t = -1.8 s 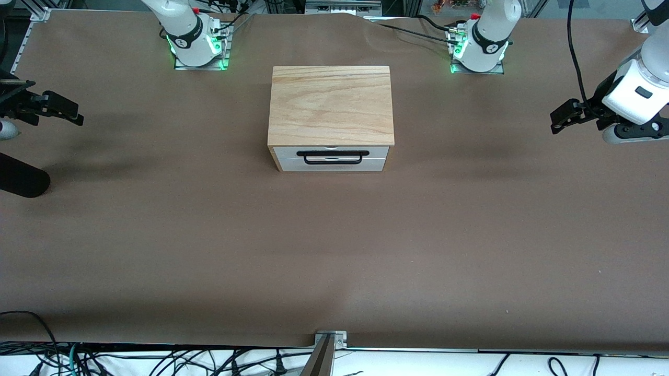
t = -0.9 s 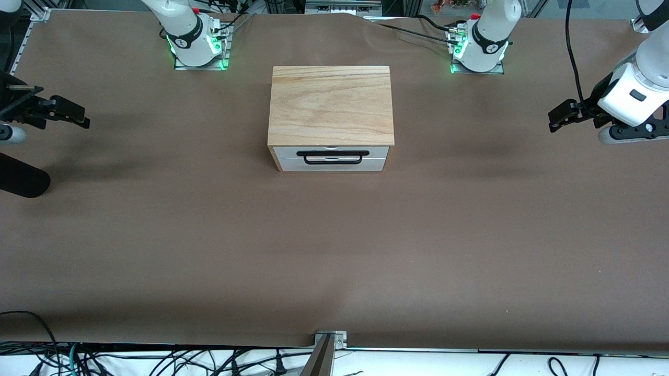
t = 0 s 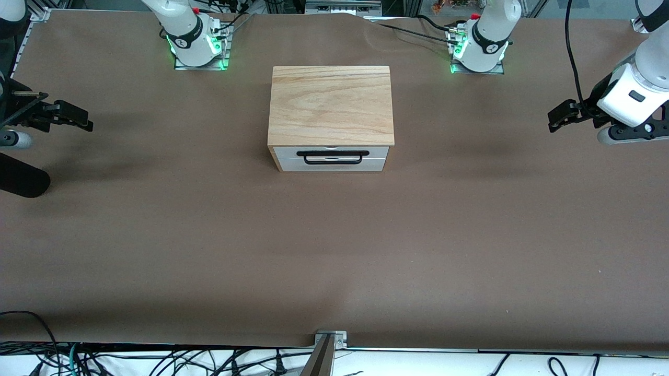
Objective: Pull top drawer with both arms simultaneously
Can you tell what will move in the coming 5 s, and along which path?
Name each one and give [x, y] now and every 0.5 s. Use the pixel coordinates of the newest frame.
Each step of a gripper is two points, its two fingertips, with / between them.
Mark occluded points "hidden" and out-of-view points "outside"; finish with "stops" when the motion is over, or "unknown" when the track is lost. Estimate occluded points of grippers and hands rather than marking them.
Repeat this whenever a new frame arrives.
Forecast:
robot's left gripper: [552, 127]/[593, 124] [552, 127]/[593, 124] [551, 127]/[592, 124] [535, 138]/[572, 136] [474, 166]/[499, 166] [412, 177]/[429, 181] [379, 179]/[387, 188] [369, 173]/[372, 186] [360, 155]/[361, 171] [358, 157]/[359, 169] [356, 157]/[357, 166]
robot's right gripper: [50, 128]/[90, 128] [51, 129]/[90, 128] [80, 135]/[115, 131] [139, 143]/[162, 133] [195, 161]/[203, 148] [239, 181]/[238, 166] [282, 190]/[282, 176] [304, 188]/[304, 174] [314, 180]/[314, 167] [318, 173]/[318, 162] [318, 170]/[318, 161]

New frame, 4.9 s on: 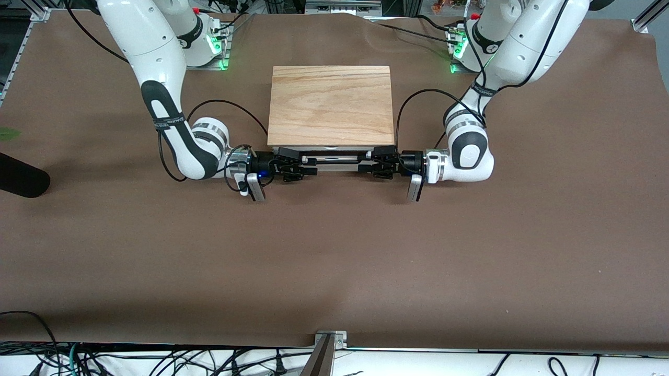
white-fronted top drawer with black handle: [331, 120] [331, 120] [331, 120] [331, 120] [331, 120] [331, 121] [331, 121] [331, 122] [331, 128] [331, 135] [332, 142]
robot's left gripper: [357, 157]/[358, 168] [352, 155]/[352, 162] [352, 156]/[352, 160] [352, 156]/[352, 159] [352, 156]/[352, 159] [352, 156]/[352, 159] [352, 156]/[352, 159] [353, 158]/[353, 160] [353, 164]/[353, 166] [354, 174]/[354, 176] [355, 181]/[355, 184]
robot's right gripper: [319, 170]/[318, 161] [319, 167]/[318, 164] [318, 166]/[318, 165] [317, 169]/[316, 163] [315, 162]/[314, 156] [315, 160]/[314, 156] [315, 160]/[314, 157] [316, 162]/[315, 159] [316, 168]/[315, 165] [315, 178]/[315, 176] [315, 187]/[315, 184]

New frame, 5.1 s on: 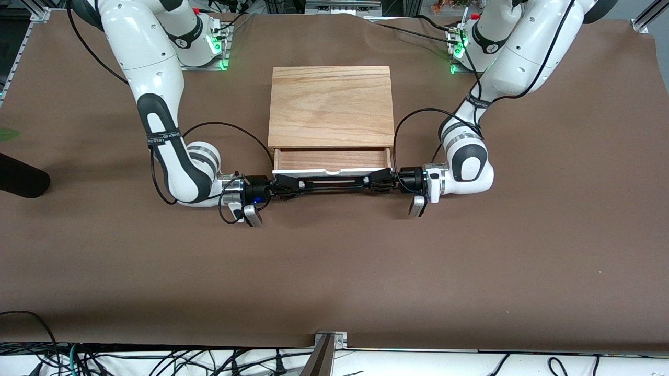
robot's left gripper: [355, 182]/[355, 185] [358, 190]/[358, 192] [360, 193]/[360, 196] [362, 195]/[362, 197] [369, 200]/[369, 203] [385, 202]/[387, 211] [414, 191]/[420, 203] [450, 171]/[466, 182] [498, 141]/[526, 153] [540, 120]/[577, 131] [571, 112]/[616, 119]
robot's right gripper: [315, 188]/[315, 185] [314, 196]/[314, 194] [313, 201]/[313, 198] [297, 215]/[297, 213] [291, 219]/[289, 208] [275, 224]/[276, 210] [247, 230]/[252, 216] [195, 219]/[213, 204] [138, 190]/[166, 174] [84, 162]/[121, 147] [64, 141]/[104, 138]

